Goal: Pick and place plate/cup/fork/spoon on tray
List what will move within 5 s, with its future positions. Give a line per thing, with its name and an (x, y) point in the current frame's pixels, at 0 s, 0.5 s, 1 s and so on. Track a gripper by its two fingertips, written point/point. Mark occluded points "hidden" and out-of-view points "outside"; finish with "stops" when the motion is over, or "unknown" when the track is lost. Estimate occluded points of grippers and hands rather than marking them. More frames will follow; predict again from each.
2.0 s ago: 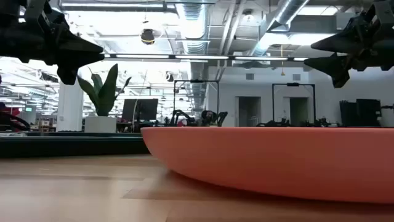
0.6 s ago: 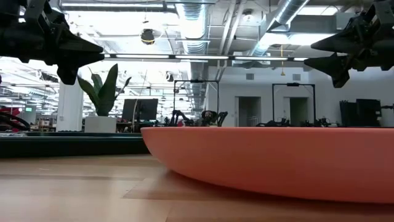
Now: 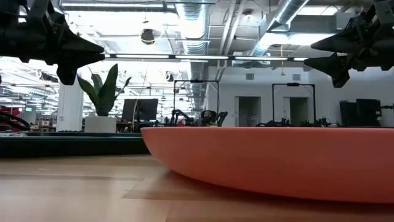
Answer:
salmon-red plate: (363, 162) (363, 162) (363, 162) (363, 162) (363, 162) (363, 162) (334, 113) (312, 75) (349, 123) (372, 159) (340, 142)
robot's left gripper: (104, 56)/(103, 51) (104, 58)/(105, 51) (104, 62)/(105, 56) (104, 42)/(103, 27) (110, 7)/outside outside (99, 9)/outside (94, 20)/outside (94, 22)/(100, 4) stops
robot's right gripper: (310, 51)/(304, 67) (308, 53)/(303, 68) (308, 49)/(303, 66) (306, 40)/(303, 63) outside/(303, 21) (304, 29)/(304, 50) (326, 106)/(321, 116) (318, 153)/(319, 156) (307, 118)/(311, 129) (314, 150)/(318, 153) (320, 145)/(320, 145)

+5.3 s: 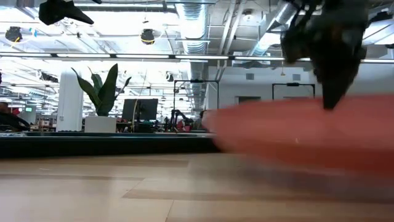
salmon-red plate: (320, 133) (269, 130) (217, 127) (184, 127) (180, 131) stops
robot's left gripper: (95, 24)/(102, 6) (95, 24)/(102, 6) (95, 24)/(102, 7) (95, 24)/(102, 7) (94, 23)/(100, 4) (37, 26)/outside outside outside outside outside (33, 38)/(34, 38)
robot's right gripper: (325, 107)/(326, 108) (246, 88)/(247, 88) (213, 118)/(213, 118) (215, 125)/(216, 126) (214, 124)/(219, 127) (217, 81)/(224, 88) (233, 75)/(237, 81) (235, 83)/(239, 88) (236, 83)/(239, 88) (234, 83)/(237, 87) (231, 81)/(235, 86)

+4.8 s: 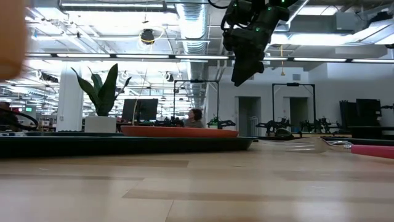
orange cup: (1, 26) (47, 60) (77, 86) (107, 113) (115, 119) (118, 119) (119, 119) (119, 119) (119, 119) (133, 101) (151, 84)
robot's left gripper: outside (73, 66)/(73, 66) (91, 93)/(91, 93) (99, 106)/(99, 106) (109, 103)/(113, 103) (111, 89)/(122, 86) (110, 45)/(122, 37) (100, 30)/(111, 20) stops
robot's right gripper: (232, 82)/(236, 87) (231, 81)/(235, 86) (228, 82)/(232, 86) (226, 81)/(230, 85) (226, 81)/(230, 85) (208, 68)/(213, 74) (163, 60)/(170, 68) (138, 77)/(146, 83) (128, 102)/(138, 106) (136, 108)/(137, 108) (167, 75)/(167, 76)

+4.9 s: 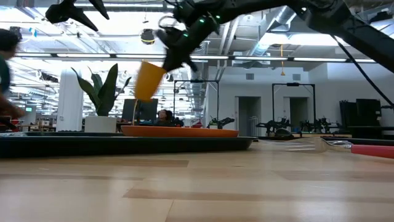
orange cup: (148, 81) (167, 105) (175, 118) (176, 121) stops
pink-handled fork: (354, 149) (354, 149) (354, 149) (354, 149) (354, 149) (354, 149) (354, 149) (354, 149) (356, 146) (299, 87) (201, 54)
robot's right gripper: (159, 74)/(159, 74) (179, 98)/(180, 98) (182, 111)/(182, 111) (182, 112)/(184, 113) (183, 101)/(190, 104) (249, 55)/(255, 61) (316, 104)/(323, 108) (316, 137)/(322, 137) (320, 150)/(322, 149) (287, 90)/(287, 90) (183, 49)/(183, 49)

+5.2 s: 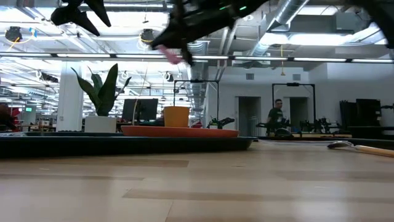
pink-handled fork: (166, 52) (88, 62) (70, 111) (76, 118) (77, 120) (74, 124) (72, 128) (81, 133) (78, 137) (74, 138) (74, 138)
robot's left gripper: (100, 36)/(110, 28) (95, 36)/(105, 28) (91, 35)/(102, 27) stops
robot's right gripper: (149, 45)/(149, 45) (82, 47)/(82, 48) (64, 91)/(64, 91) (70, 104)/(71, 105) (72, 110)/(73, 111) (68, 118)/(69, 120) (67, 115)/(72, 122) (75, 120)/(84, 131) (75, 129)/(83, 137) (84, 121)/(93, 124) (190, 68)/(197, 74)

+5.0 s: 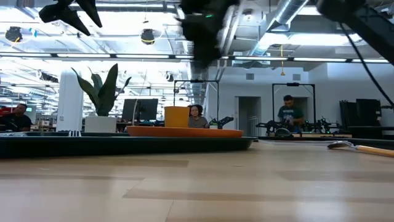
orange-handled spoon: (366, 149) (366, 149) (366, 149) (359, 147) (352, 144) (352, 147) (352, 150) (352, 152) (354, 154) (354, 152) (353, 150)
robot's left gripper: (91, 36)/(101, 28) (92, 35)/(102, 27) (96, 34)/(106, 26) (98, 37)/(108, 30) stops
robot's right gripper: (190, 68)/(197, 74) (300, 98)/(311, 97) (351, 140)/(368, 135) (347, 153)/(357, 149) (334, 141)/(334, 141) (282, 99)/(282, 99) (322, 137)/(322, 137) (334, 151)/(345, 157) (324, 121)/(331, 127) (306, 131)/(303, 134) (311, 149)/(306, 152)

